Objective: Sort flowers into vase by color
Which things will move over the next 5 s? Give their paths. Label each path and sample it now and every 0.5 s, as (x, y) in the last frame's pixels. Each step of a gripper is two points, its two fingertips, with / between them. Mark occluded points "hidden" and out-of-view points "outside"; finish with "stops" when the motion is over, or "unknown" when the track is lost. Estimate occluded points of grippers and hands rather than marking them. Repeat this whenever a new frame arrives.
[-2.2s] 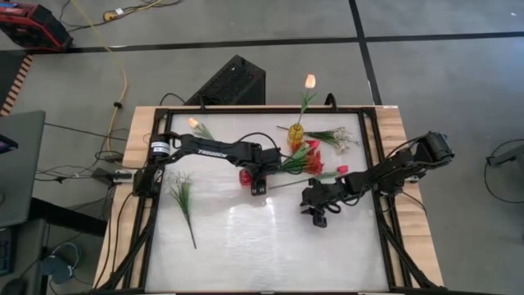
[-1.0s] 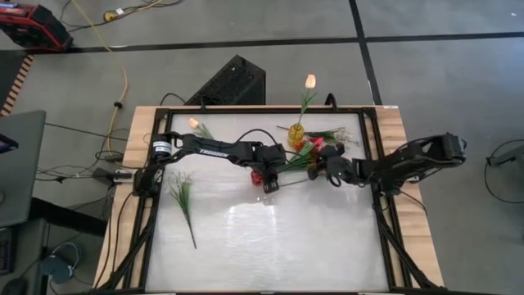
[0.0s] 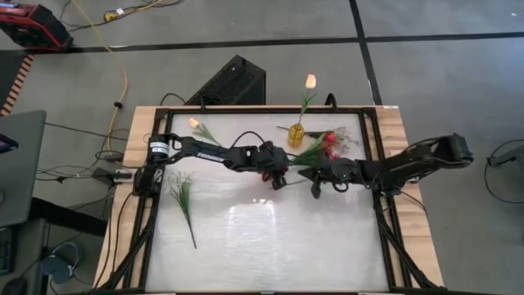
red flower bouquet: (313, 152) (309, 144) (300, 134) (290, 124) (293, 138) (294, 145) (294, 142) stops
pale yellow tulip: (305, 104) (305, 104) (305, 104) (289, 111) stops
robot's left gripper: (280, 168)/(282, 174) (288, 165)/(291, 171) (271, 152)/(274, 156) (266, 144)/(269, 150) (276, 157)/(278, 164) (279, 169)/(280, 177) (276, 164)/(276, 171) (275, 161)/(276, 167) (276, 160)/(278, 166) (274, 160)/(277, 166) (274, 163)/(277, 170)
robot's right gripper: (298, 172)/(298, 171) (313, 166)/(313, 166) (321, 166)/(321, 166) (305, 161)/(305, 160) (285, 150)/(285, 149) (278, 158)/(278, 158) (280, 163)/(280, 163) (300, 181)/(301, 180) (298, 181)/(298, 181) (290, 176)/(290, 176) (275, 166)/(275, 166)

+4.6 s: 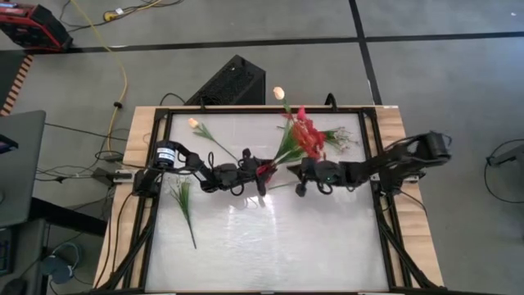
red flower bouquet: (296, 142) (296, 141) (296, 141) (296, 140) (297, 141) (299, 141) (300, 142) (290, 140) (280, 139) (273, 138) (273, 138)
robot's left gripper: (274, 161)/(278, 169) (274, 163)/(277, 170) (275, 162)/(278, 169) (275, 162)/(278, 169) (278, 163)/(281, 171) (277, 161)/(280, 169) (276, 161)/(281, 173) (270, 163)/(275, 176) (267, 163)/(271, 176) (251, 161)/(255, 174) (280, 196)/(281, 209)
robot's right gripper: (287, 169)/(287, 168) (274, 168)/(275, 167) (277, 163)/(277, 162) (277, 163)/(277, 163) (277, 164)/(277, 163) (277, 164)/(277, 163) (277, 164)/(277, 163) (272, 162)/(272, 162) (273, 165)/(273, 165) (286, 167)/(286, 167) (312, 190)/(312, 189)

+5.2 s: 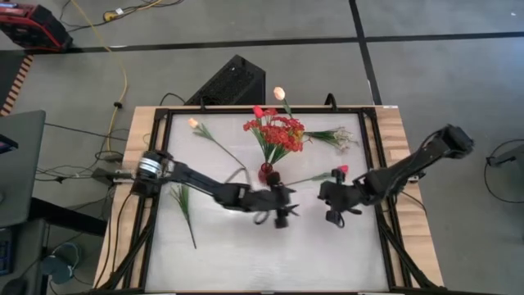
red tulip: (314, 178) (314, 178) (314, 178) (314, 179) (305, 191) (291, 186) (289, 186) (289, 189) (290, 192) (312, 199) (314, 195)
robot's left gripper: (296, 192)/(298, 203) (306, 185)/(308, 193) (308, 177)/(309, 184) (302, 184)/(303, 188) (294, 194)/(294, 194) (280, 189)/(280, 189) (270, 179)/(270, 179) (270, 182)/(270, 182) (279, 196)/(279, 196) (293, 199)/(293, 199) (295, 195)/(295, 196)
robot's right gripper: (318, 198)/(318, 197) (327, 210)/(327, 209) (327, 209)/(327, 209) (325, 206)/(325, 205) (328, 217)/(328, 216) (332, 232)/(332, 231) (319, 229)/(319, 228) (295, 208)/(295, 206) (285, 212)/(283, 198) (284, 212)/(281, 196) (283, 197)/(283, 196)

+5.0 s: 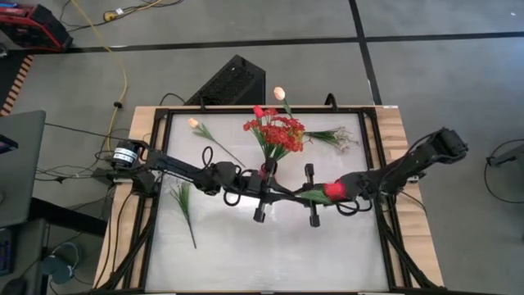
red tulip: (314, 195) (317, 187) (311, 186) (301, 186) (297, 186) (287, 182) (265, 160) (266, 161) (267, 162) (266, 162) (251, 159)
robot's left gripper: (295, 195)/(295, 196) (296, 195)/(294, 205) (294, 204)/(289, 218) (297, 190)/(295, 204) (304, 190)/(303, 200) (295, 195)/(295, 195) (269, 156)/(269, 156) (264, 155)/(264, 155) (269, 158)/(269, 158) (272, 164)/(273, 165) (255, 160)/(258, 171)
robot's right gripper: (283, 197)/(283, 196) (301, 200)/(301, 199) (303, 205)/(303, 205) (298, 202)/(298, 202) (297, 201)/(297, 201) (303, 208)/(303, 196) (309, 210)/(309, 196) (310, 210)/(310, 196) (307, 205)/(307, 192) stops

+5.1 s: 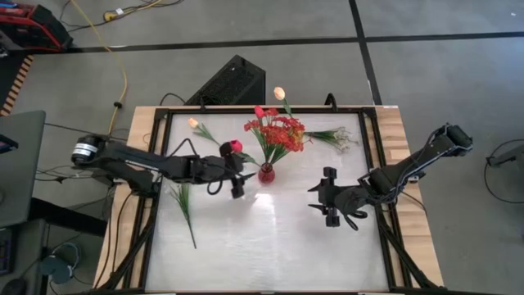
red tulip: (249, 158) (249, 158) (249, 158) (251, 155) (252, 151) stops
pale yellow tulip: (213, 140) (213, 140) (213, 140) (213, 140) (213, 140) (211, 140) (198, 139) (185, 156) (189, 190) (211, 214) (247, 223)
robot's left gripper: (253, 161)/(256, 173) (225, 168)/(228, 180) (212, 167)/(217, 178) (207, 156)/(214, 163) (218, 149)/(217, 159) (214, 136)/(211, 145) (202, 141)/(202, 142) (184, 157)/(184, 157) (189, 194)/(189, 194) (210, 217)/(210, 217) (257, 223)/(257, 223)
robot's right gripper: (309, 205)/(308, 191) (318, 188)/(319, 175) (319, 172)/(322, 159) (317, 173)/(320, 160) (317, 173)/(320, 161) (315, 170)/(318, 158) (315, 168)/(317, 156) (312, 168)/(315, 156) (314, 197)/(312, 183) (323, 218)/(318, 204) (323, 230)/(317, 218)

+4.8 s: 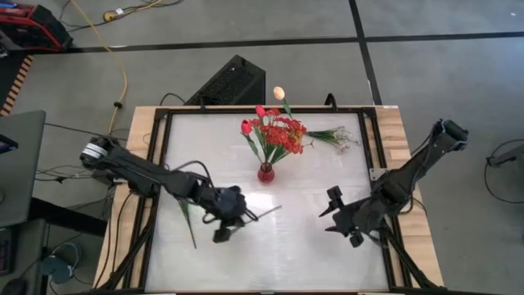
pale yellow tulip: (240, 226) (261, 217) (262, 214) (262, 212) (262, 211) (294, 226) (341, 161) (328, 129) (315, 97) (308, 93) (302, 98)
robot's left gripper: (243, 225)/(243, 225) (260, 221)/(260, 221) (262, 215)/(262, 215) (262, 214)/(262, 214) (263, 210)/(264, 210) (252, 193)/(254, 199) (243, 191)/(243, 198) stops
robot's right gripper: (326, 230)/(320, 217) (308, 229)/(303, 220) (287, 229)/(283, 225) (269, 209)/(266, 207) (265, 204)/(265, 204) (292, 217)/(292, 217) (327, 159)/(327, 158) (333, 99)/(333, 99) (308, 97)/(308, 96) (304, 95)/(305, 95) (297, 103)/(298, 102)

